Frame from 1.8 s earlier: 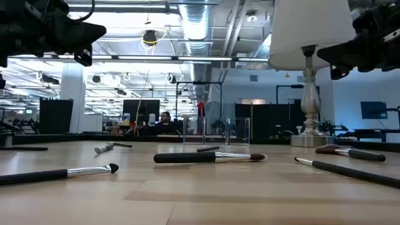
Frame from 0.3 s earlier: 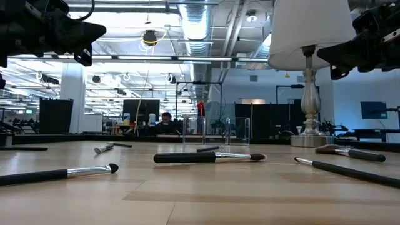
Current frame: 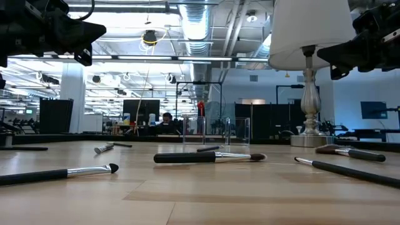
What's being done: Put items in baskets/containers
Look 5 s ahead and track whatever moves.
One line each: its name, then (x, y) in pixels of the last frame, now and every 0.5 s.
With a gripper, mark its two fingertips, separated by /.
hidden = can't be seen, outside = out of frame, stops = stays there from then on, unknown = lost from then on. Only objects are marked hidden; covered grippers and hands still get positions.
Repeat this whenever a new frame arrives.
robot's left gripper: (105, 29)/(105, 29) (105, 29)/(105, 29) (105, 29)/(105, 29) (105, 29)/(105, 29) (105, 29)/(105, 29) (105, 29)/(105, 29) (104, 22)/(104, 22) outside (154, 12)/(154, 11) (156, 12)/(153, 3) outside
robot's right gripper: (318, 55)/(318, 55) (318, 55)/(318, 55) (318, 55)/(318, 55) (318, 55)/(318, 55) (318, 54)/(318, 54) (318, 32)/(318, 32) (314, 45)/(311, 51) (316, 52)/(315, 61) (346, 119)/(353, 119) (346, 134)/(358, 133) (343, 139)/(354, 139)

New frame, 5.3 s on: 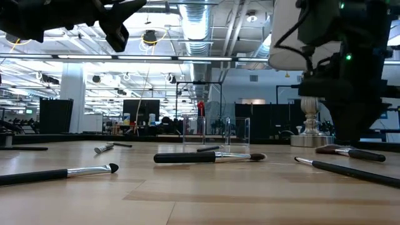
angled blush brush: (350, 153) (354, 153) (352, 153) (329, 135) (287, 106) (242, 83) (232, 76) (227, 73) (224, 74) (223, 77) (226, 79)
robot's left gripper: (145, 1)/outside (134, 15)/outside outside (127, 8)/outside (134, 16)/outside (144, 23)/(139, 11) (145, 24)/(140, 10) (138, 14)/outside (144, 14)/(142, 1) (155, 6)/outside (157, 23)/(157, 16)
robot's right gripper: (344, 146)/(355, 144) (353, 163)/(365, 159) (357, 163)/(360, 163) (345, 160)/(347, 160) (281, 102)/(284, 103) (239, 85)/(242, 85) (231, 83)/(234, 83) (219, 79)/(221, 79) (221, 74)/(222, 75) (221, 80)/(222, 81) (225, 83)/(226, 83)

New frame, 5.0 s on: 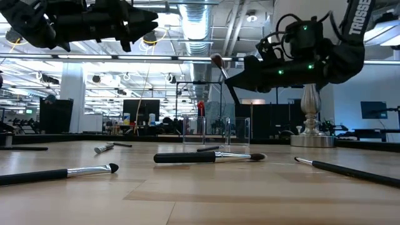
angled blush brush: (226, 79) (233, 81) (234, 86) (233, 86) (230, 84) (231, 88) (233, 92) (232, 93) (227, 106) (226, 112) (228, 117)
robot's left gripper: (157, 23)/(157, 16) (163, 34)/(164, 27) (164, 36)/(165, 29) (163, 36)/(164, 29) (163, 36)/(164, 29) (164, 35)/(165, 28) (164, 35)/(165, 28) (164, 36)/(165, 28) (165, 37)/(166, 30) stops
robot's right gripper: (225, 83)/(226, 83) (231, 84)/(232, 85) (233, 88)/(234, 89) (233, 91)/(234, 92) (231, 88)/(232, 88) (230, 91)/(231, 92) (231, 95)/(233, 95) (231, 93)/(232, 94) (225, 108)/(227, 108) (225, 111)/(226, 112) (225, 107)/(229, 108)

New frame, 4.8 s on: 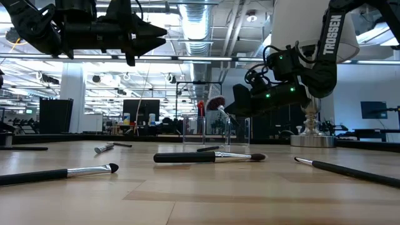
robot's left gripper: (165, 39)/(166, 32) (165, 40)/(166, 33) (166, 39)/(166, 32) (168, 31)/(167, 23) (178, 26)/(175, 17) (174, 8)/outside outside outside outside outside outside
robot's right gripper: (224, 111)/(227, 112) (227, 89)/(231, 91) (243, 87)/(246, 88) (242, 89)/(244, 90) (251, 103)/(252, 103) (252, 104)/(254, 104) (253, 105)/(255, 105) (253, 106)/(255, 106) stops

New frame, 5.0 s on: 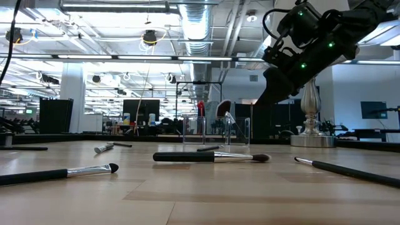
flat foundation brush: (211, 157) (211, 157) (211, 157) (211, 157) (212, 157) (214, 156) (203, 153) (200, 46) hidden hidden hidden
robot's left gripper: outside (208, 62)/(209, 54) (225, 107)/(224, 103) (215, 126)/(214, 124) (213, 147)/(213, 150) (211, 157)/(211, 161) (207, 157)/(207, 158) (201, 21)/(201, 20) (171, 0)/outside outside outside
robot's right gripper: (255, 108)/(257, 107) (254, 107)/(256, 107) (256, 110)/(258, 109) (256, 109)/(258, 109) (256, 109)/(258, 109) (256, 109)/(258, 109) (255, 111)/(257, 111) (239, 74)/(238, 78) outside outside outside

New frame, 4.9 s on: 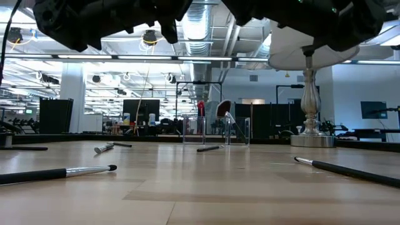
flat foundation brush: hidden hidden hidden hidden (209, 14) (225, 71) (233, 97) (241, 111) (243, 121) (240, 122) (240, 122)
robot's left gripper: outside outside outside outside outside (170, 41)/(173, 32) (157, 68)/(162, 62) (154, 65)/(158, 59) (152, 66)/(156, 62) (147, 77)/(151, 76) (148, 78)/(151, 77)
robot's right gripper: outside outside outside outside outside (218, 72)/(218, 72) (222, 91)/(222, 91) (233, 106)/(234, 107) (236, 112)/(238, 112) (236, 83)/(238, 84) (243, 78)/(243, 79)

